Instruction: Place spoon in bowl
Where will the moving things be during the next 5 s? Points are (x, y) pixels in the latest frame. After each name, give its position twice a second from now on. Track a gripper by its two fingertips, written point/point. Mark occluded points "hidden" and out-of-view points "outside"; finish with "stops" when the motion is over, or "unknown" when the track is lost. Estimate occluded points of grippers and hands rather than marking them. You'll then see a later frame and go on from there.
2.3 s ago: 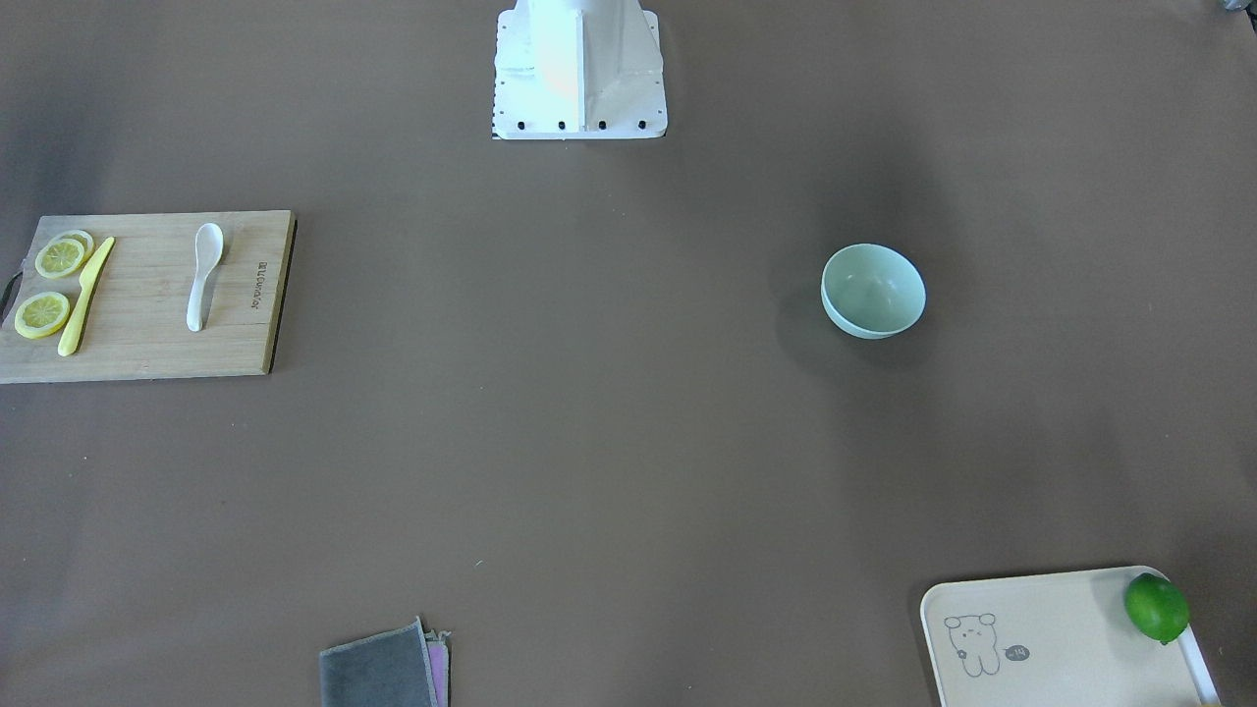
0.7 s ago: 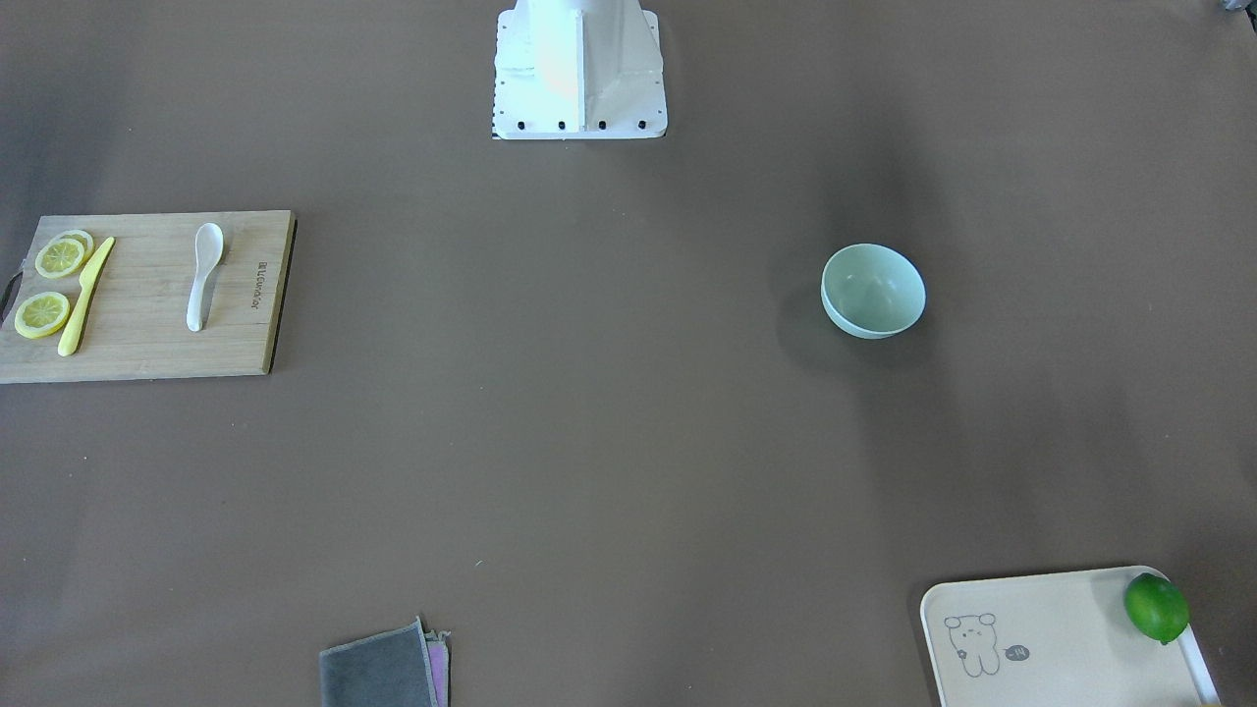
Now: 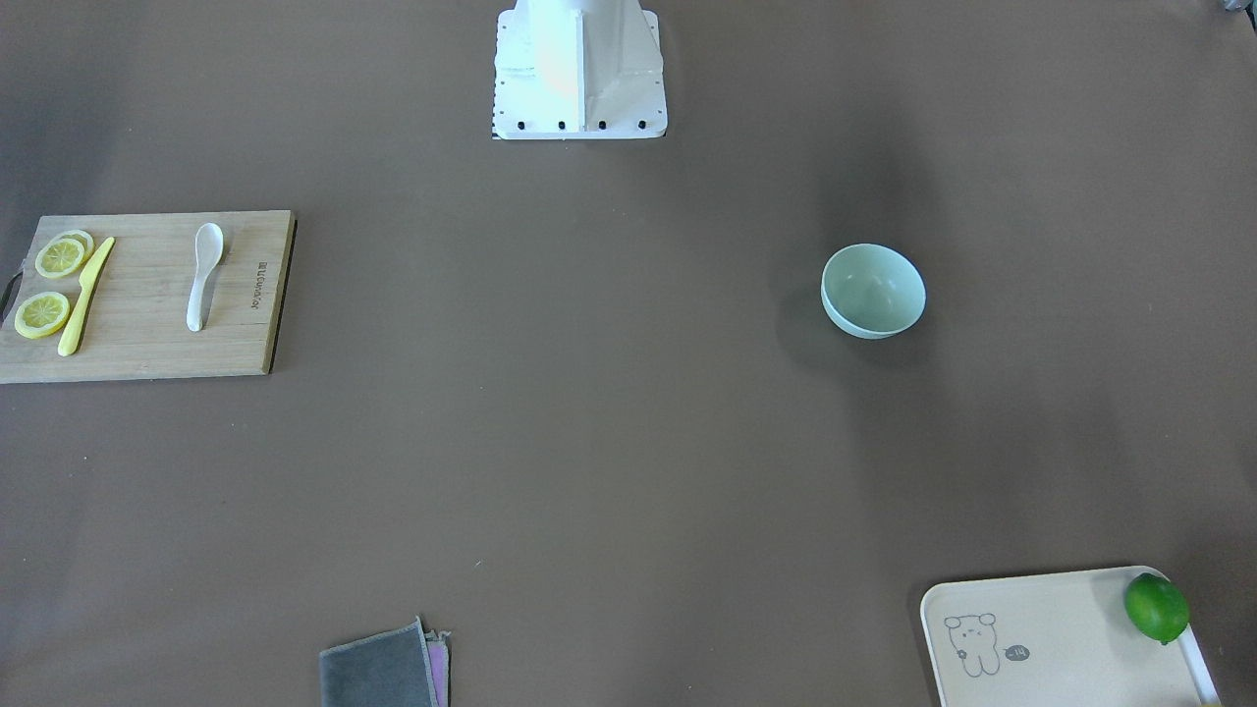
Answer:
pale green bowl: (872, 291) (872, 291) (872, 291) (872, 291) (872, 291) (872, 291) (822, 289) (770, 288) (716, 285) (658, 275) (600, 264)
robot's left gripper: outside outside outside/(1241, 210) (1145, 254)/(1085, 240) (1011, 276)/(952, 267) (961, 289)/(904, 278) (924, 290)/(899, 285) (883, 290)/(881, 290) (748, 287)/(746, 287) (642, 260)/(639, 261) (626, 260)/(623, 260)
robot's right gripper: outside outside outside outside outside outside outside outside (57, 301)/outside (152, 295)/(87, 311) (205, 279)/(143, 294)

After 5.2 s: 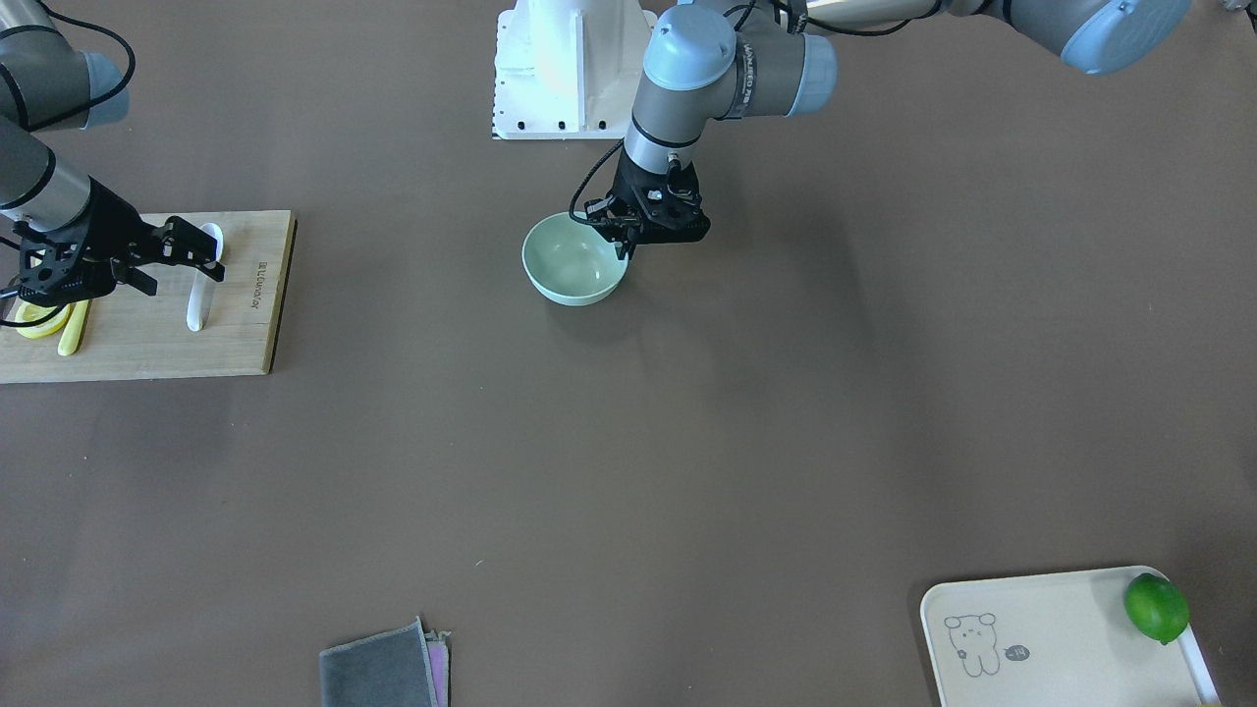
white spoon: (204, 271) (204, 271) (204, 271) (208, 271) (324, 272) (425, 270) (498, 265) (571, 259) (573, 270) (573, 281) (573, 287)
robot's left gripper: (625, 259)/(622, 259) (633, 257)/(613, 258) (638, 257)/(613, 259) (641, 257)/(614, 258) (706, 249)/(668, 249) (834, 255)/(793, 251) (935, 260)/(892, 253) (944, 262)/(898, 254) (944, 266)/(897, 258) (985, 279)/(936, 272) (1135, 282)/(1082, 272)
robot's right gripper: (221, 278)/(159, 291) (224, 279)/(168, 289) (230, 284)/(180, 292) (216, 288)/(204, 290) (281, 289)/(270, 292) (507, 265)/(495, 267) (580, 242)/(568, 242) (586, 262)/(574, 262) (586, 275)/(558, 273) (550, 289)/(483, 285) (351, 297)/(277, 301)

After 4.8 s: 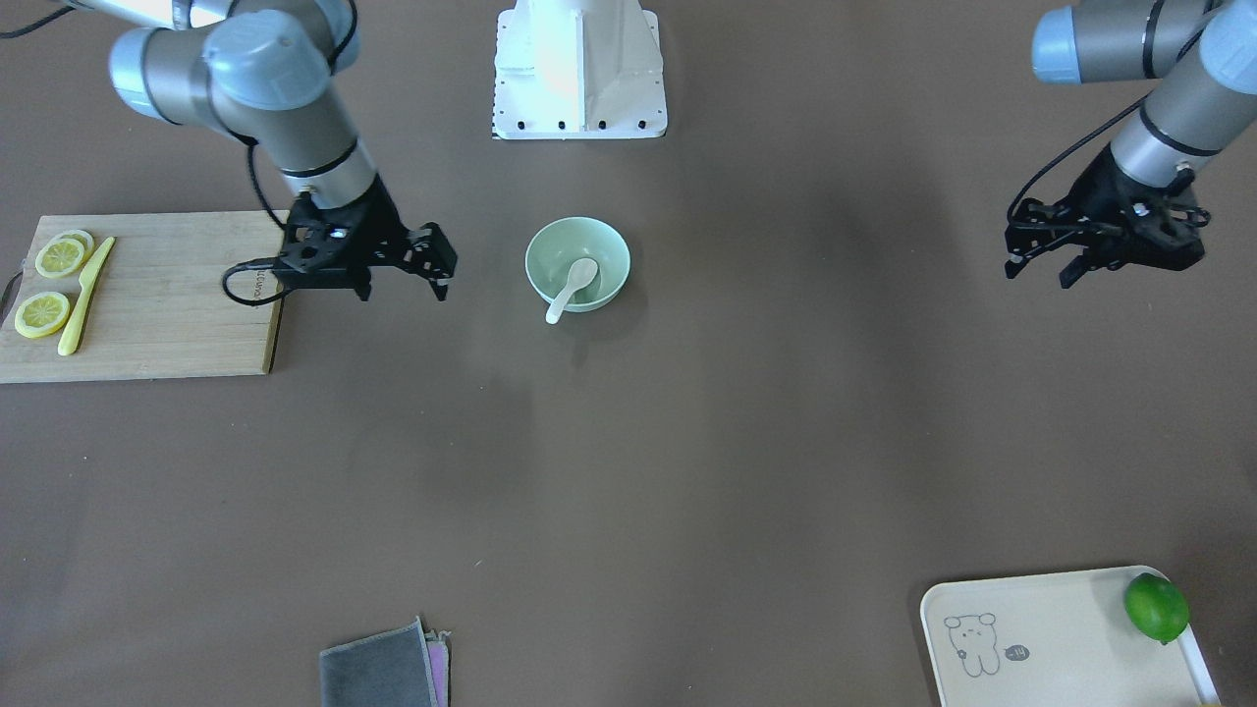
robot's left gripper: (1061, 282)/(1010, 274) (1247, 274)/(1187, 262) outside outside outside stops
robot's right gripper: (444, 298)/(374, 298) (228, 294)/(149, 304) (13, 265)/outside outside outside stops

